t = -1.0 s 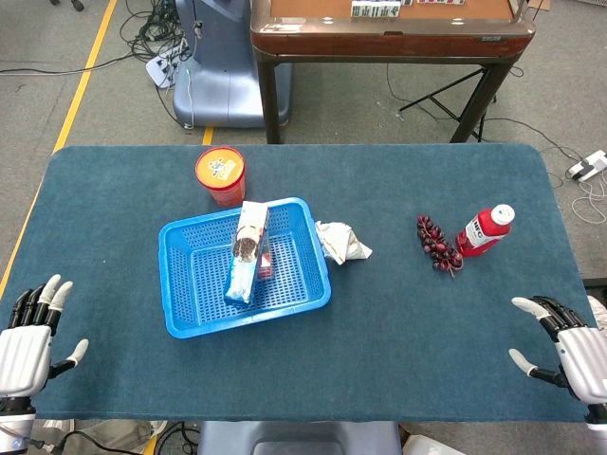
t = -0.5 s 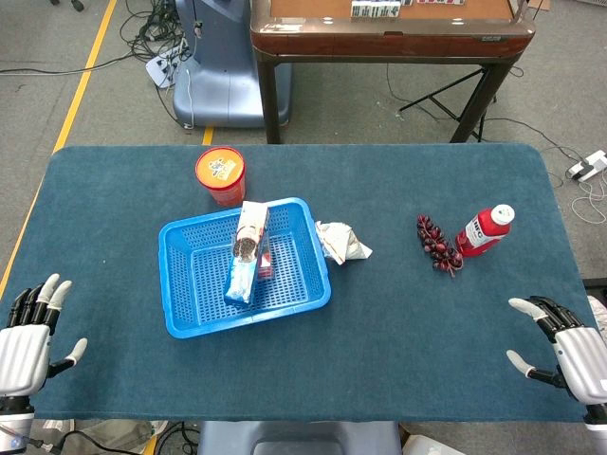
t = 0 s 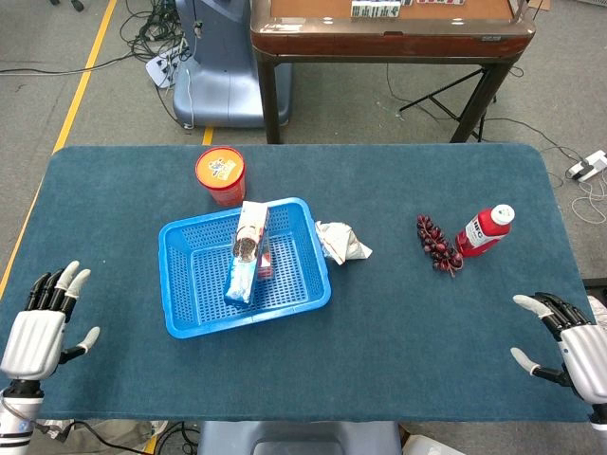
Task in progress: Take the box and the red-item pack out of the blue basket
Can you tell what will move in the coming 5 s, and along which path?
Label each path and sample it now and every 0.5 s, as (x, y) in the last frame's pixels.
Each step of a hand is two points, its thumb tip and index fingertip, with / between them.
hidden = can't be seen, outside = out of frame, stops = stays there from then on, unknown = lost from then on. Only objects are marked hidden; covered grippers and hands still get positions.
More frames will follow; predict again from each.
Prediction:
blue and pink cookie box: (247, 253) (247, 253) (247, 253) (247, 253) (247, 253) (247, 253) (222, 247) (171, 231) (129, 225) (141, 244) (146, 248)
left robot hand: (98, 328)/(89, 270) (131, 294)/(138, 239) (172, 272)/(199, 227) (207, 271)/(245, 241) (230, 273)/(266, 248) (236, 275)/(277, 247) (214, 266)/(244, 243) (167, 252)/(191, 228) (132, 248)/(154, 224) (136, 241)/(155, 208) (165, 252)/(193, 213)

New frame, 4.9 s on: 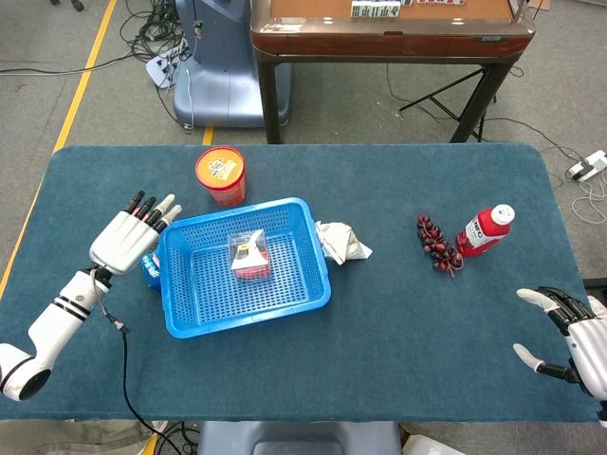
clear pack of red items: (249, 255) (249, 255) (249, 255) (253, 255) (253, 254) (253, 256) (217, 218) (146, 200) (100, 224) (97, 248) (106, 259)
left robot hand: (155, 246)/(180, 207) (205, 275)/(242, 236) (234, 264)/(266, 232) (243, 271)/(284, 244) (243, 270)/(276, 248) (240, 271)/(271, 246) (200, 239)/(220, 204) (132, 222)/(146, 181) (93, 242)/(101, 202) (90, 263)/(97, 222) (93, 274)/(99, 226)

